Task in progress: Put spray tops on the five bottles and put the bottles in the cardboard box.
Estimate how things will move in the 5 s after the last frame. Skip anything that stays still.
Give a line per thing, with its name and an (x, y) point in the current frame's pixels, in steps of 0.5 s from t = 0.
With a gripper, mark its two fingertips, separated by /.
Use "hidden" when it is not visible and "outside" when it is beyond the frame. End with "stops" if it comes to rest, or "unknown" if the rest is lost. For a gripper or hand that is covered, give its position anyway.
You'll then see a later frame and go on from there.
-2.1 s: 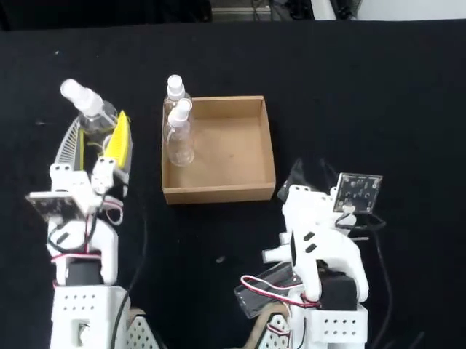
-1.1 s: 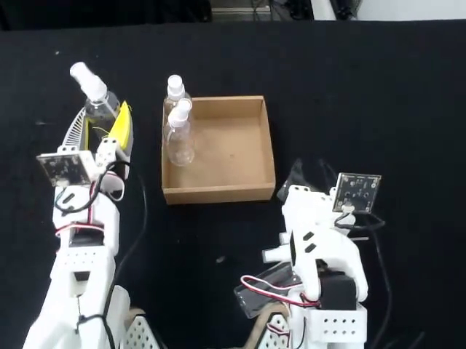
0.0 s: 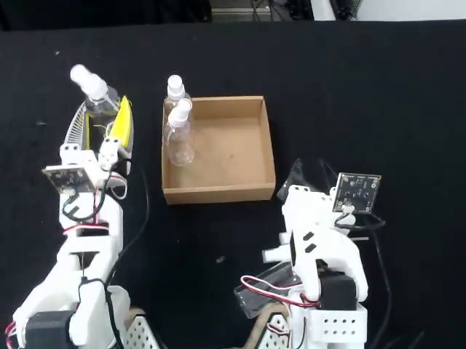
clear plastic bottle: (108, 111) (130, 127) (134, 137) (134, 141) (159, 146) (173, 151) (175, 153) (175, 153) (175, 154) (167, 152) (159, 149)
white spray top with tube: (91, 85) (116, 98) (121, 107) (117, 106) (145, 111) (164, 115) (168, 117) (169, 119) (170, 120) (162, 117) (153, 115)
left gripper: (85, 102)/(125, 97) (109, 115)/(149, 113) (114, 122)/(153, 122) (114, 127)/(152, 124) (140, 130)/(180, 131) (155, 132)/(194, 138) (158, 134)/(196, 141) (158, 136)/(195, 142) (159, 137)/(194, 144) (151, 135)/(187, 140) (143, 133)/(180, 137)

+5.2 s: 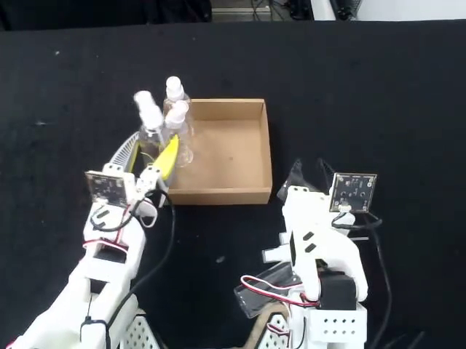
clear plastic bottle: (156, 148) (108, 128) (18, 149) (7, 163) (18, 174) (28, 186) (25, 190) (21, 193) (19, 186) (14, 185) (9, 185)
white spray top with tube: (149, 113) (90, 101) (1, 122) hidden hidden (16, 170) (18, 184) (15, 195) (11, 188) (7, 185) (3, 183)
left gripper: (140, 132)/(177, 135) (84, 117)/(125, 113) (0, 140)/(33, 129) (0, 160)/(18, 146) (6, 174)/(33, 158) (11, 188)/(48, 169) (4, 188)/(45, 165) (0, 186)/(38, 157) (0, 183)/(35, 160) (0, 182)/(28, 162) (0, 183)/(19, 164)

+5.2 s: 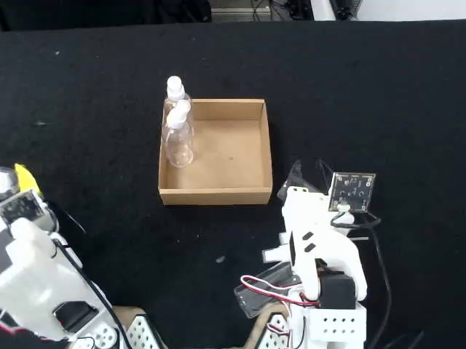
clear plastic bottle: (7, 185) hidden hidden hidden (3, 173) (15, 137) (13, 128) (12, 130) (11, 140) (10, 150) (11, 163)
white spray top with tube: (1, 182) hidden hidden hidden (1, 153) (53, 125) (54, 117) (54, 118) (59, 127) (63, 137) (69, 153)
left gripper: (0, 183)/(16, 164) (0, 183)/(15, 168) (0, 188)/(16, 175) (0, 185)/(15, 175) (0, 171)/(26, 167) (0, 166)/(25, 162) (0, 135)/(21, 119) (0, 142)/(26, 109) (2, 152)/(32, 121) (3, 162)/(38, 133) (8, 176)/(43, 148)

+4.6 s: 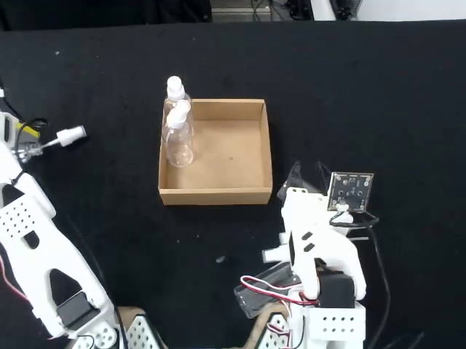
clear plastic bottle: (10, 152) (11, 165) (10, 175) (11, 179) (13, 182) (13, 182) (13, 182) (13, 182) (13, 182) (14, 183) (19, 184)
white spray top with tube: (64, 139) (70, 156) (71, 160) (71, 158) (71, 155) (71, 155) (71, 155) (71, 155) (71, 155) (71, 156) (62, 146)
left gripper: (4, 164)/(39, 135) (10, 179)/(44, 151) outside outside outside outside (0, 196)/(4, 164) (1, 209)/(32, 185) (4, 209)/(39, 189) (6, 211)/(41, 192) (10, 206)/(40, 195)

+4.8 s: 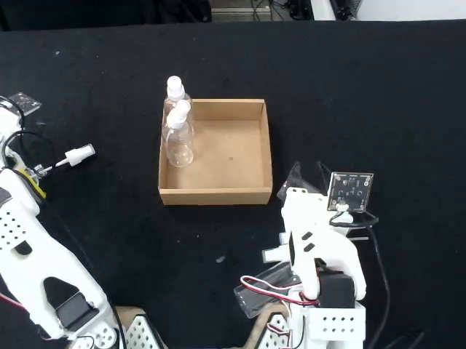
clear plastic bottle: (16, 185) (23, 182) (18, 179) (14, 176) (10, 173) (17, 174) (24, 174) (21, 169) (16, 159) (17, 160) (15, 156)
white spray top with tube: (72, 159) (46, 127) (45, 126) (44, 125) (44, 124) (45, 124) (47, 123) (45, 120) (44, 118) (47, 127) (47, 127)
left gripper: (10, 212)/(45, 196) (9, 196)/(34, 192) (6, 195)/(31, 190) (3, 194)/(29, 187) (0, 193)/(26, 185) (5, 186)/(36, 184) (9, 179)/(45, 183) (8, 173)/(46, 178) (3, 163)/(40, 167) (2, 161)/(38, 162) (2, 157)/(36, 154)

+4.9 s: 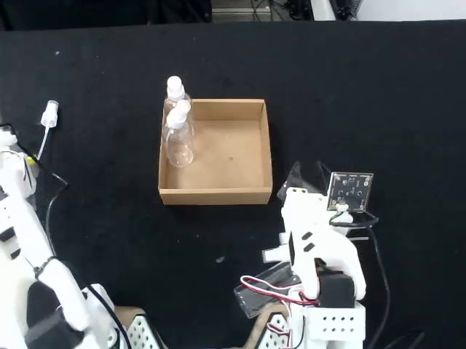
clear plastic bottle: (13, 159) (23, 147) (42, 125) (73, 116) (84, 131) (89, 139) (95, 147) (99, 151) stops
left gripper: (0, 160)/(34, 157) (9, 147)/(48, 142) (25, 121)/(63, 110) (52, 113)/(90, 101) (65, 126)/(100, 116) (71, 134)/(107, 124) (72, 139)/(116, 129) (70, 142)/(121, 132) (66, 142)/(119, 133) (55, 129)/(112, 120) (32, 116)/(93, 103)

